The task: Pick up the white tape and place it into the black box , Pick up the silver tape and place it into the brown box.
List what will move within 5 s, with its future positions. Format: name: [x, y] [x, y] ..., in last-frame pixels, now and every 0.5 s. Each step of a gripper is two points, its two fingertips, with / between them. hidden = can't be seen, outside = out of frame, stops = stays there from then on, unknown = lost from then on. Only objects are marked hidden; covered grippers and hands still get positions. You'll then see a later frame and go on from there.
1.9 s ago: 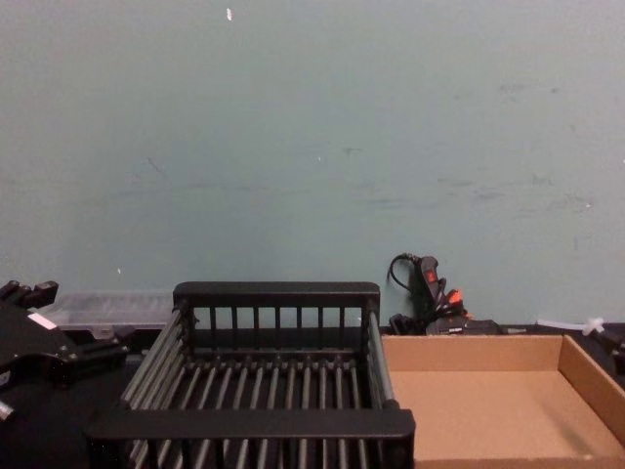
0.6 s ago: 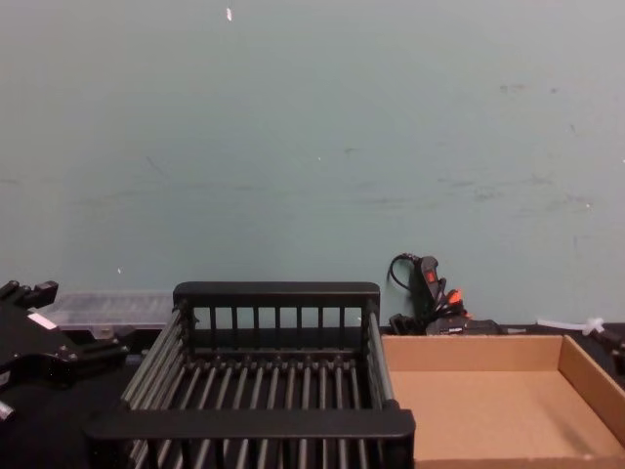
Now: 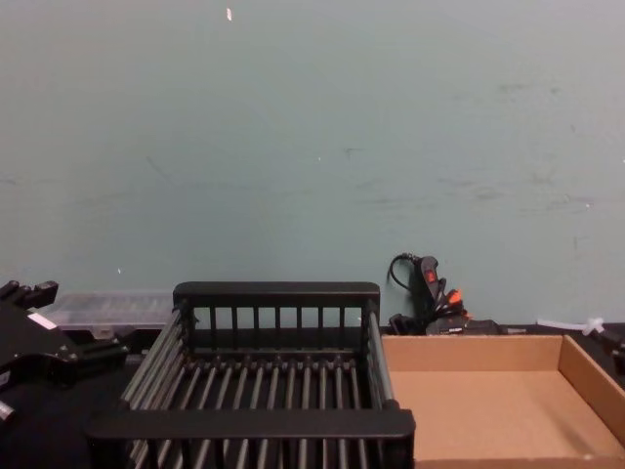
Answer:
robot's right gripper: [606, 328]/outside [607, 327]/outside [606, 312]/outside [613, 317]/outside [610, 358]/outside [579, 411]/outside [526, 452]/[586, 408] outside/[525, 429] outside/[486, 467] outside outside

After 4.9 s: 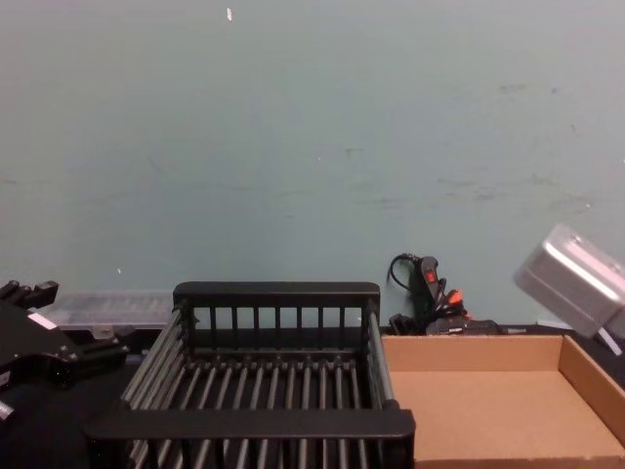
robot's right gripper: outside outside outside outside outside outside outside outside outside outside outside/[425, 466]

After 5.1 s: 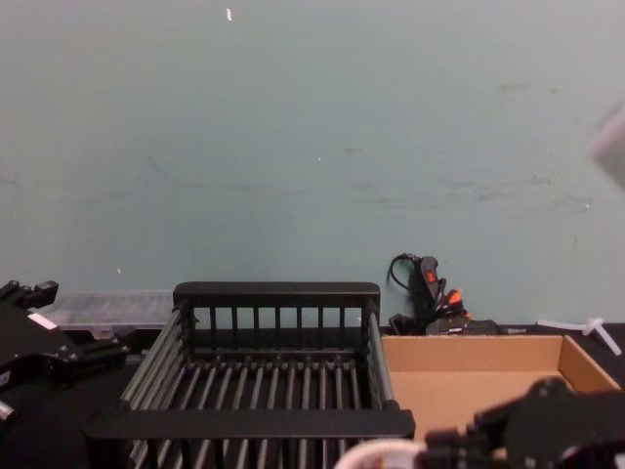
white tape roll: [415, 467] [402, 401] [372, 325] [345, 304] [319, 299] [303, 319] [298, 328] [302, 340] [307, 354] [313, 369] [314, 371]
robot's right gripper: [420, 451]/[424, 441] [411, 342]/[416, 335] [390, 276]/[396, 270] [364, 259]/[370, 253] [340, 251]/[346, 245] [323, 274]/[329, 267] [317, 284]/[323, 278] [311, 287]/[326, 272] [297, 300]/[336, 260] [292, 306]/[342, 254] [305, 286]/[358, 236]

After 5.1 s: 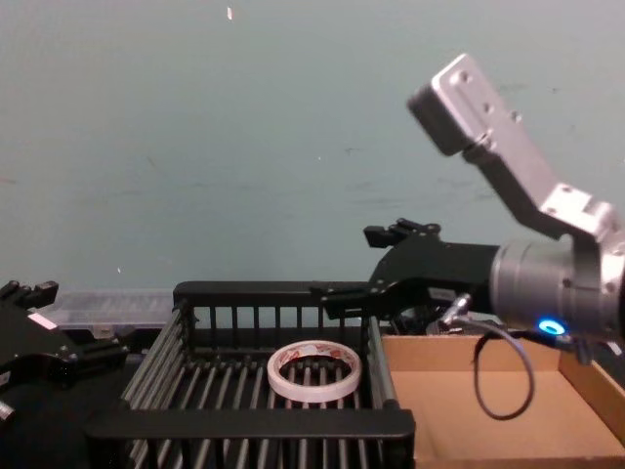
robot's right gripper: [314, 281]/[367, 232] [382, 275]/[438, 230] [430, 299]/[488, 259] [478, 344]/[537, 304] [523, 421]/[581, 372] outside/[621, 459] outside outside outside outside outside

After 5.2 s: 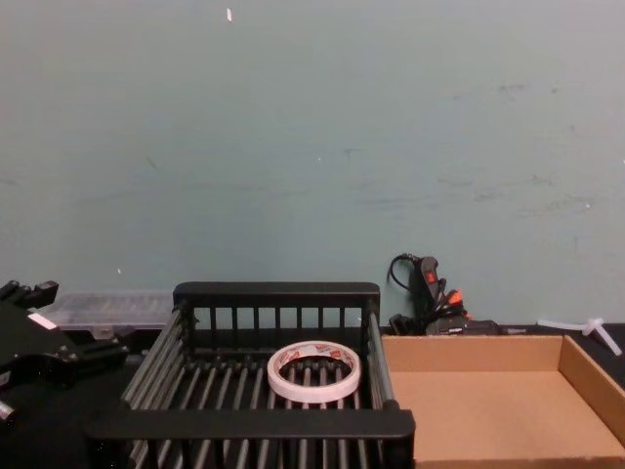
silver tape roll: hidden hidden hidden [563, 460] [548, 379] [528, 331] [512, 333] [500, 356] [504, 378] [505, 394] [505, 394]
robot's right gripper: outside outside outside [566, 424]/[576, 415] [553, 332]/[563, 324] [541, 287]/[551, 281] [520, 306]/[530, 300] [511, 326]/[521, 320] [503, 328]/[526, 314] [489, 336]/[538, 306] [486, 339]/[543, 303]

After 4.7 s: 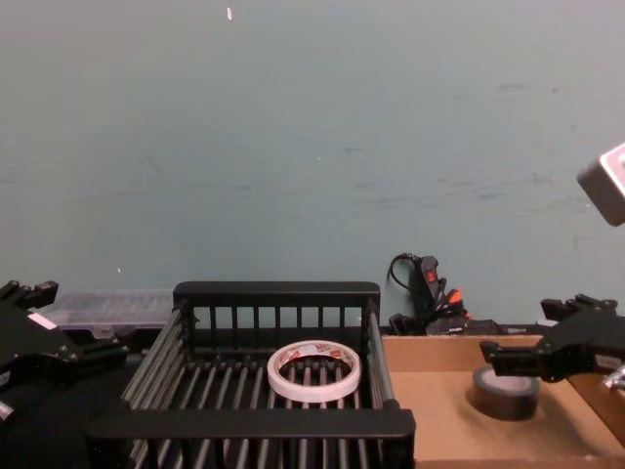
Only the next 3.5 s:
robot's right gripper: [486, 339]/[543, 303] [487, 332]/[546, 296] [524, 319]/[590, 280] [545, 340]/[614, 295] stops

